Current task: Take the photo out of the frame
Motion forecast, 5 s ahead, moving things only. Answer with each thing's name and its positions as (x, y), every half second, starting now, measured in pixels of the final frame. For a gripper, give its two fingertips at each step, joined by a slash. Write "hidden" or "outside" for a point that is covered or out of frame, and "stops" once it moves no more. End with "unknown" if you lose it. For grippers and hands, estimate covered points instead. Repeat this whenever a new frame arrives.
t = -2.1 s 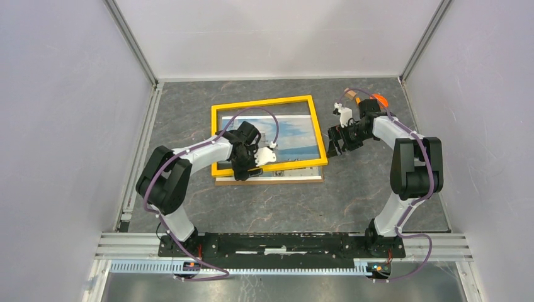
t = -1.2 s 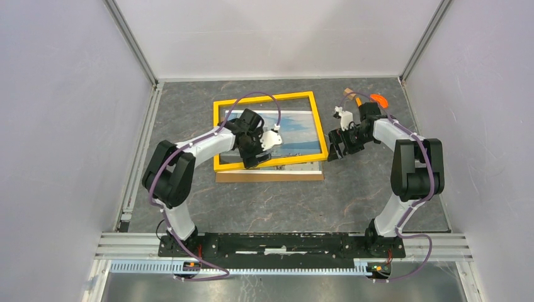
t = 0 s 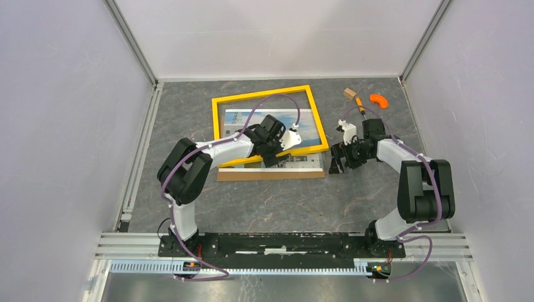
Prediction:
robot's left gripper: (267, 142)/(274, 161) (266, 140)/(274, 159) (268, 143)/(275, 162) (271, 146)/(276, 166) (265, 138)/(272, 156) (253, 139)/(264, 154) (218, 169)/(232, 162) (219, 172)/(230, 161) (219, 171)/(230, 159) (218, 170)/(228, 157) (227, 162)/(234, 153)
robot's right gripper: (329, 171)/(344, 164) (322, 168)/(337, 161) (315, 167)/(330, 157) (315, 167)/(331, 155) (315, 167)/(331, 155) (315, 167)/(331, 155) (314, 168)/(330, 156) (312, 170)/(326, 157) stops

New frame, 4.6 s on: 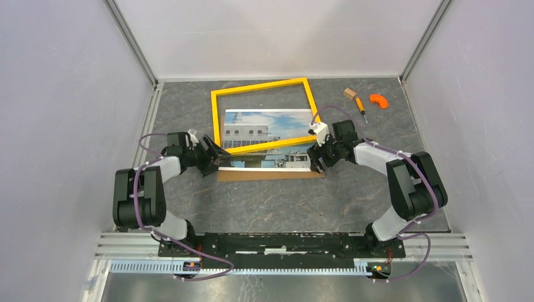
photo of building and sky: (270, 139) (270, 139) (271, 140) (271, 143) (272, 146) (271, 148) (264, 142) (268, 119) (265, 120) (263, 122) (260, 124)
robot's left gripper: (221, 167)/(230, 155) (230, 162)/(235, 156) (233, 164)/(233, 164) (233, 167)/(233, 167) (233, 168)/(233, 167) (211, 157)/(224, 143) (194, 149)/(209, 135) (187, 145)/(203, 133) (182, 145)/(199, 132) stops
robot's right gripper: (311, 169)/(323, 158) (311, 168)/(322, 158) (314, 170)/(325, 156) (288, 181)/(291, 161) (290, 172)/(290, 172) (288, 166)/(288, 166) (285, 127)/(285, 127) (294, 81)/(294, 81) (288, 87)/(288, 87) (275, 130)/(275, 130) (276, 143)/(276, 143)

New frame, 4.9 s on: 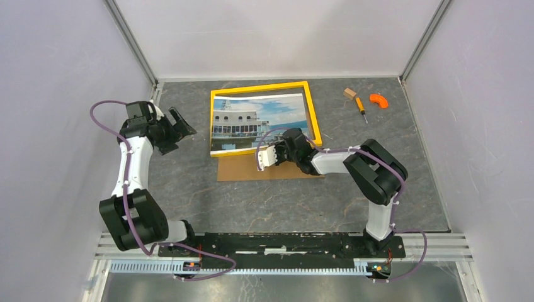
yellow picture frame: (262, 118) (262, 118) (264, 119) (264, 119) (264, 119) (264, 119) (264, 119) (269, 129) (270, 142) stops
photo of building and sky: (260, 123) (258, 125) (257, 126) (258, 125) (260, 126) (260, 126) (260, 126) (265, 133) (266, 144) stops
robot's left gripper: (178, 145)/(195, 132) (178, 145)/(195, 132) (180, 146)/(196, 133) (182, 146)/(200, 136) (191, 131)/(207, 123) (204, 125)/(220, 119) (211, 130)/(225, 124) (218, 144)/(228, 141) (217, 155)/(229, 152) (205, 145)/(224, 142) (210, 138)/(228, 135)
robot's right gripper: (276, 143)/(276, 143) (275, 145)/(275, 145) (274, 149)/(274, 149) (281, 159)/(280, 147) (288, 140)/(295, 122) (316, 124)/(328, 118) (312, 131)/(320, 127) (319, 142)/(325, 139) (322, 155)/(327, 152) (320, 162)/(329, 156) (320, 162)/(330, 157)

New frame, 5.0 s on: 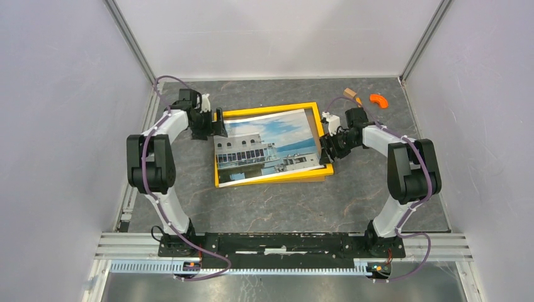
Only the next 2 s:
robot's left gripper: (209, 138)/(227, 136) (222, 132)/(240, 131) (216, 121)/(234, 120) (174, 86)/(194, 84) (162, 126)/(182, 121)
robot's right gripper: (320, 162)/(330, 157) (320, 163)/(330, 157) (320, 161)/(333, 153) (336, 112)/(354, 100) (371, 133)/(390, 129)

